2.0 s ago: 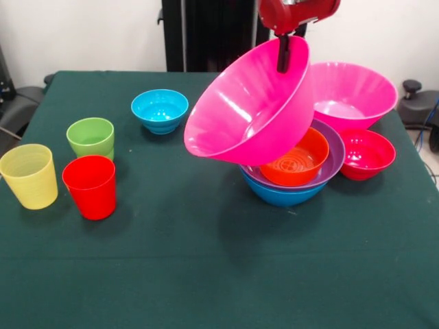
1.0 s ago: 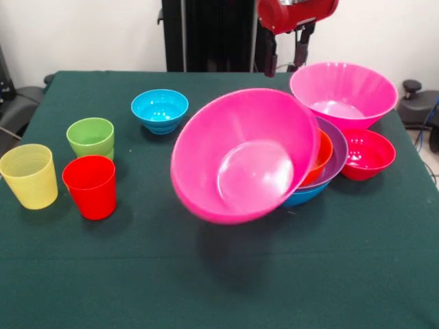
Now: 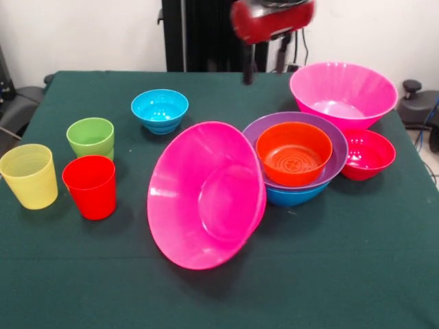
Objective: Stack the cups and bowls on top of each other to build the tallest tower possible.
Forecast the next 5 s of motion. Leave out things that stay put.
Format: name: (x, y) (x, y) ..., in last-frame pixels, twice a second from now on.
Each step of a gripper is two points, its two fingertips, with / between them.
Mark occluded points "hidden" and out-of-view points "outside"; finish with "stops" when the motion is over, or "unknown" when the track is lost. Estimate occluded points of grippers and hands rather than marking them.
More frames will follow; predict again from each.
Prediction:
gripper: (277, 74)/(254, 82) (198, 101)/(173, 109) (190, 112)/(168, 121) (211, 115)/(189, 126) (210, 124)/(188, 134) (222, 143)/(201, 154) (238, 143)/(218, 154) (218, 102)/(196, 113) (209, 75)/(186, 85) (230, 89)/(207, 99) (274, 117)/(249, 128)

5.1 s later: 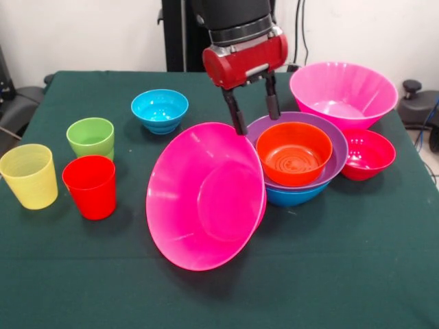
large pink bowl: (205, 196) (209, 201) (209, 202) (207, 202) (205, 203) (204, 204) (197, 204) (176, 222) (165, 228) (169, 217) (181, 190)
gripper: (278, 118)/(254, 130) (287, 127)/(263, 139) (293, 131)/(268, 144) (289, 137)/(263, 149) (272, 147)/(247, 158) (235, 151)/(209, 160) (222, 153)/(201, 159) (212, 158)/(212, 158) (207, 163)/(207, 163) (209, 163)/(209, 163) (205, 120)/(205, 120)

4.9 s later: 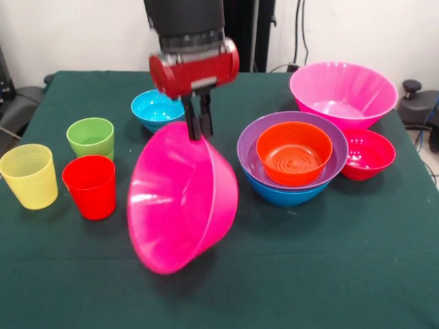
large pink bowl: (182, 197) (173, 127) (172, 106) (213, 91) (256, 89) (262, 99) (261, 104) (259, 106) (260, 114) (258, 124) (263, 128)
gripper: (207, 137)/(207, 137) (197, 64)/(197, 64) (202, 30)/(202, 30) (260, 11)/(260, 11) (304, 9)/(304, 9) (305, 20)/(305, 20) (305, 28)/(305, 28) (300, 30)/(300, 30) (301, 40)/(301, 40) (299, 56)/(299, 56) (300, 64)/(300, 64)

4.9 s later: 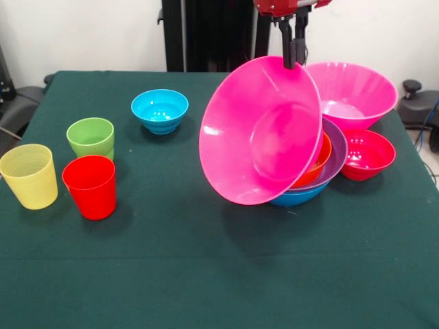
large pink bowl: (261, 130) (268, 121) (273, 118) (267, 119) (261, 120) (260, 119) (267, 117) (270, 116) (275, 112) (294, 107) (284, 103)
gripper: (300, 64)/(300, 64) (307, 56)/(307, 56) (319, 54)/(319, 54) (312, 56)/(312, 56) (304, 57)/(304, 57) (302, 57)/(302, 57) (314, 62)/(314, 62) (320, 66)/(320, 66) (317, 64)/(317, 64) (341, 67)/(341, 67) (340, 74)/(340, 74)

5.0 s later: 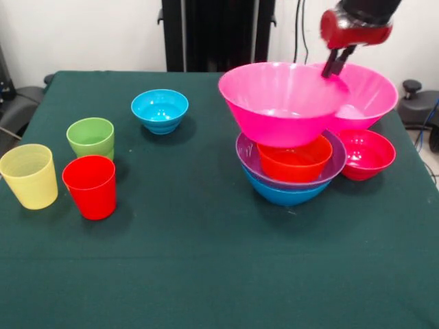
large pink bowl: (284, 103) (238, 104) (240, 104) (243, 99) (247, 98) (247, 98) (247, 94) (245, 90) stops
orange bowl: (294, 152) (297, 130) (265, 121) (262, 124) (260, 125) (258, 126) (251, 132) (243, 142) (242, 148) stops
purple bowl: (292, 155) (294, 142) (266, 125) (261, 132) (258, 133) (257, 134) (251, 139) (238, 147) (235, 152) stops
large blue bowl: (288, 171) (296, 162) (276, 141) (268, 147) (264, 149) (262, 149) (254, 155) (241, 162) (238, 167) stops
gripper: (333, 77)/(333, 77) (295, 78)/(295, 78) (287, 83)/(287, 83) (296, 79)/(296, 79) (302, 78)/(302, 78) (301, 79)/(301, 79) (292, 72)/(292, 72) (279, 59)/(279, 59) (278, 60)/(278, 60) (284, 63)/(284, 63) (287, 65)/(287, 65)

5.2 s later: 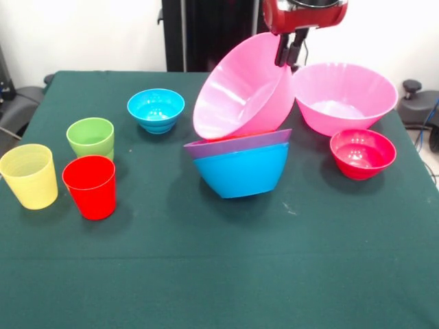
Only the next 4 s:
large pink bowl: (244, 88) (269, 101) (348, 150) (354, 223) (345, 250) (343, 254) (345, 253) (349, 255) (360, 255)
orange bowl: (245, 151) (264, 176) (267, 179) (268, 180) (268, 180) (268, 180) (269, 179) (278, 176) (294, 173)
purple bowl: (239, 154) (257, 179) (257, 180) (257, 180) (257, 180) (257, 180) (259, 179) (269, 177) (288, 178)
large blue bowl: (241, 169) (255, 195) (256, 197) (256, 197) (256, 197) (256, 197) (257, 197) (265, 195) (280, 195)
small red bowl: (363, 154) (363, 154) (371, 150) stops
gripper: (290, 64)/(290, 64) (290, 26)/(290, 26) outside outside outside (209, 160)/(173, 165) (177, 211)/(149, 219) (227, 209)/(210, 216) (300, 208)/(300, 208)

